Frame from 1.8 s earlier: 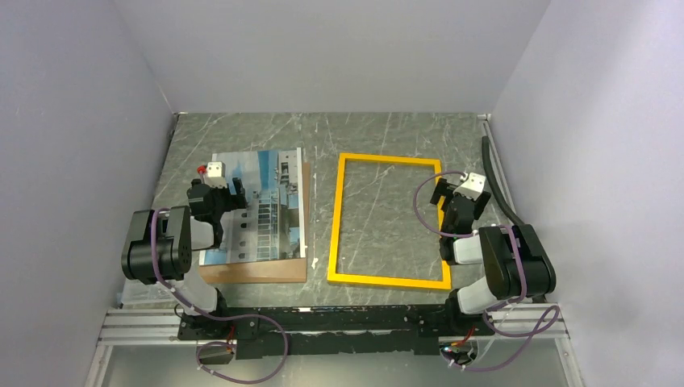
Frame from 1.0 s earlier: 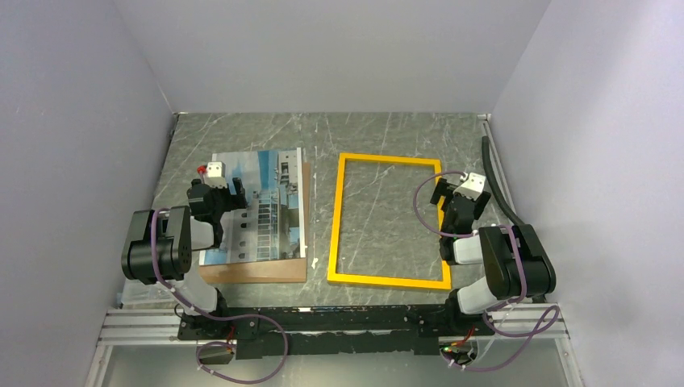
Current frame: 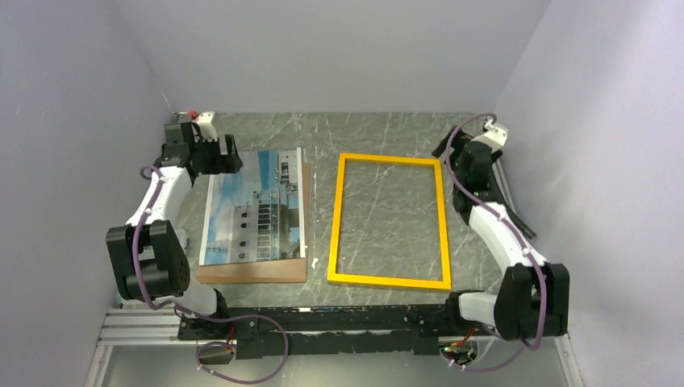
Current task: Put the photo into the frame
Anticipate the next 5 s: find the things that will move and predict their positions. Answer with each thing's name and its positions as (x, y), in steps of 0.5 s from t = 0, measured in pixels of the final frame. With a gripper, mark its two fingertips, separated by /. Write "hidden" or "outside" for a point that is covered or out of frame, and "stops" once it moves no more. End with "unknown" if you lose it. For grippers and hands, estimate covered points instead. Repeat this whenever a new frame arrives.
yellow wooden picture frame: (389, 219) (389, 219) (389, 219) (389, 219) (382, 215) (361, 200) (326, 180) (310, 184) (315, 180) (327, 179) (342, 179)
robot's left gripper: (215, 164)/(241, 163) (203, 160)/(230, 157) (206, 172)/(231, 169) (206, 176)/(232, 172) (205, 172)/(230, 169) (210, 179)/(235, 176) (237, 169)/(260, 169) (249, 161)/(273, 163) (271, 154)/(294, 159) (297, 153)/(320, 161) (315, 151)/(337, 161)
robot's right gripper: (442, 141)/(470, 156) (363, 166)/(393, 170) (325, 204)/(354, 201) (327, 214)/(348, 212) (329, 216)/(335, 216) (310, 195)/(316, 196) (292, 154)/(296, 157) (282, 152)/(285, 156) (295, 144)/(298, 153) (321, 133)/(330, 150) (341, 139)/(356, 154)

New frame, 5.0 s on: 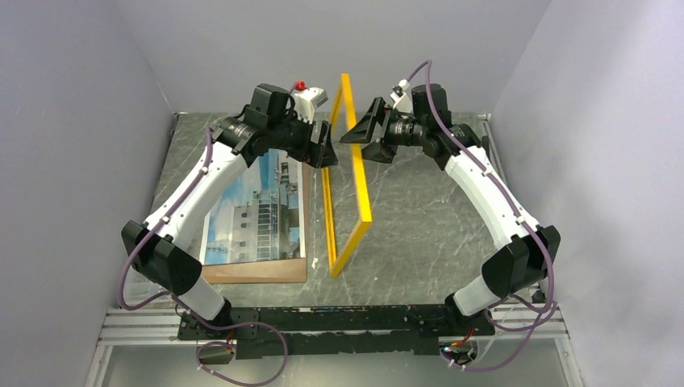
yellow wooden picture frame: (343, 179) (358, 184) (364, 193) (368, 202) (371, 206) (370, 209) (369, 211) (368, 207) (370, 204) (374, 202) (375, 202)
robot's left gripper: (316, 151)/(337, 161) (306, 167)/(328, 177) (285, 181)/(306, 190) (280, 193)/(300, 204) (288, 193)/(306, 206) (291, 196)/(307, 210) (289, 198)/(305, 212) (273, 188)/(291, 201) (291, 203)/(307, 217) (302, 206)/(316, 222) (266, 173)/(286, 186)
robot's right gripper: (342, 139)/(357, 154) (371, 152)/(381, 157) (393, 179)/(400, 181) (420, 206)/(428, 207) (423, 213)/(430, 212) (419, 214)/(428, 214) (412, 209)/(432, 211) (419, 203)/(423, 204) (417, 194)/(425, 193) (414, 194)/(439, 196) (363, 201)/(388, 203)

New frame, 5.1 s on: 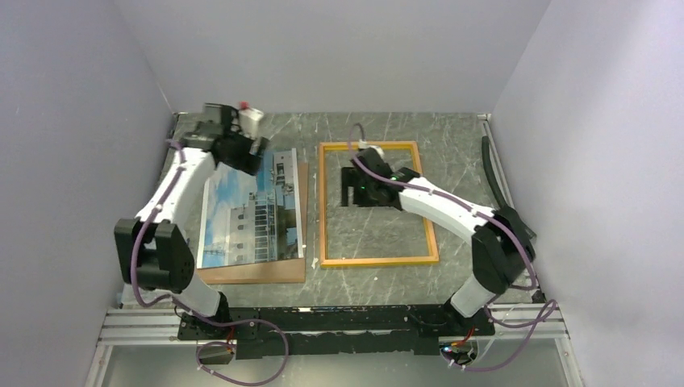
robot's left gripper: (238, 159)/(261, 169) (181, 202)/(199, 206) (188, 216)/(204, 220) (193, 218)/(206, 222) (195, 218)/(208, 222) (197, 219)/(209, 222) (198, 219)/(209, 222) (199, 219)/(209, 222) (199, 219)/(209, 222) (199, 219)/(210, 222) (203, 213)/(215, 215)
robot's right gripper: (342, 201)/(367, 201) (282, 222)/(306, 220) (286, 234)/(308, 234) (287, 236)/(306, 237) (288, 237)/(309, 237) (290, 249)/(312, 247) (289, 253)/(308, 250) (283, 250)/(301, 247) (289, 245)/(305, 249) (286, 245)/(300, 250) (289, 236)/(290, 236)

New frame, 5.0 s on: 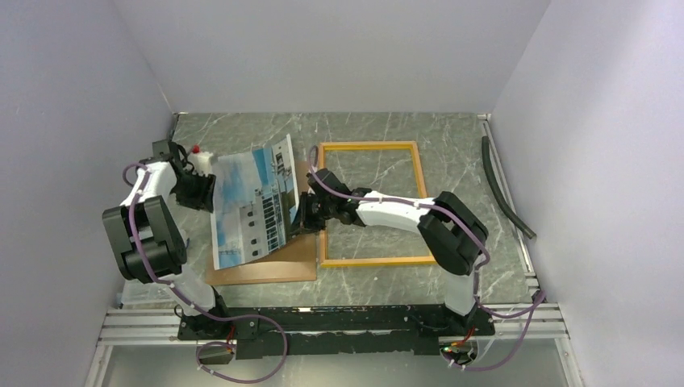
clear plastic sheet: (263, 218) (263, 218) (263, 218) (263, 218) (263, 218) (259, 218) (250, 217) (243, 216) (243, 215) (245, 213) (289, 191)
robot's left gripper: (200, 208)/(212, 211) (194, 205)/(209, 207) (187, 210)/(201, 213) (178, 212)/(192, 214) (189, 211)/(202, 214) (191, 211)/(202, 214) (193, 211)/(203, 214) (195, 211)/(204, 214) (197, 212)/(206, 214) (198, 213)/(208, 215) (202, 216)/(211, 218)
robot's right gripper: (290, 231)/(291, 231) (287, 229)/(290, 229) (276, 217)/(297, 220) (302, 222)/(323, 225) (297, 223)/(317, 227) (289, 221)/(308, 225) (281, 216)/(298, 222) (272, 215)/(284, 225) (274, 220)/(282, 226) (283, 225)/(283, 226) (302, 215)/(302, 215)

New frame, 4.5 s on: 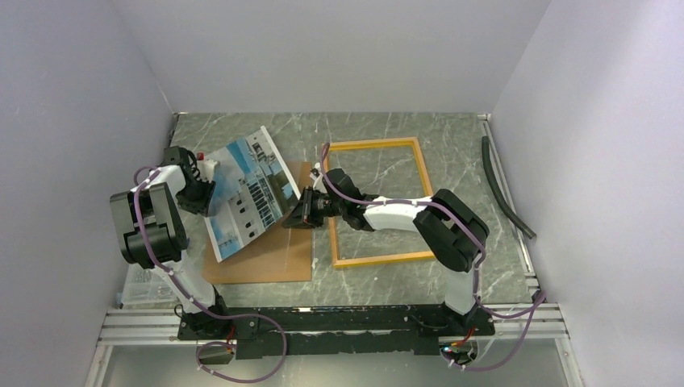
clear plastic sheet: (243, 214) (286, 192) (330, 170) (356, 168) (358, 184) (367, 207) (364, 212) stops
robot's left gripper: (198, 213)/(208, 215) (202, 216)/(211, 218) (203, 216)/(213, 218) (192, 197)/(214, 201) (198, 193)/(220, 199) (199, 195)/(221, 201) (204, 199)/(226, 204) (224, 194)/(247, 202) (274, 202)/(293, 215) (287, 213)/(304, 227) (286, 212)/(303, 227)
robot's right gripper: (282, 225)/(283, 225) (301, 217)/(301, 217) (344, 188)/(345, 188) (407, 156)/(407, 155) (368, 187)/(369, 187) (351, 224)/(352, 223) (334, 224)/(334, 224) (307, 223)/(334, 220) (389, 200)/(412, 210) (393, 210)/(416, 219) (395, 216)/(417, 226)

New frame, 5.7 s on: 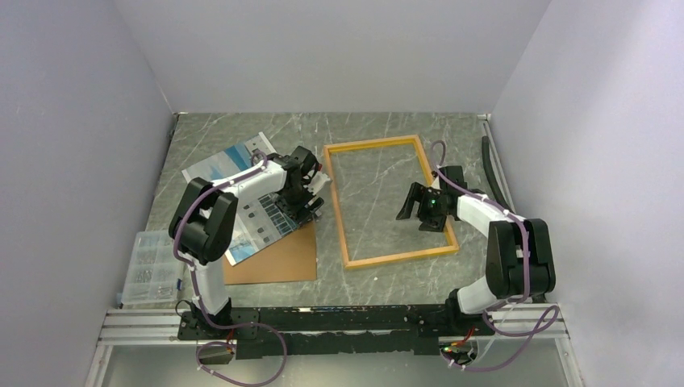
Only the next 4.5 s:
yellow wooden picture frame: (388, 200) (388, 200) (388, 200) (388, 200) (388, 200) (388, 200) (388, 200) (388, 200) (378, 208) (368, 213)
clear plastic sheet: (360, 208) (354, 207) (349, 206) (342, 207) (347, 199) (377, 177) (404, 167) (406, 173) (397, 178) (392, 182)
robot's left gripper: (284, 212)/(300, 227) (284, 214)/(299, 229) (285, 213)/(300, 227) (286, 210)/(302, 225) (287, 200)/(305, 216) (284, 172)/(308, 185) (323, 195)/(341, 206) (329, 203)/(342, 212) (321, 205)/(330, 212) (312, 203)/(320, 211)
robot's right gripper: (397, 218)/(419, 228) (385, 222)/(399, 234) (385, 214)/(388, 219) (378, 220)/(379, 222) (378, 208)/(378, 208) (410, 166)/(410, 166) (431, 168)/(432, 168) (433, 173)/(433, 173) (423, 175)/(424, 175) (418, 177)/(418, 177)

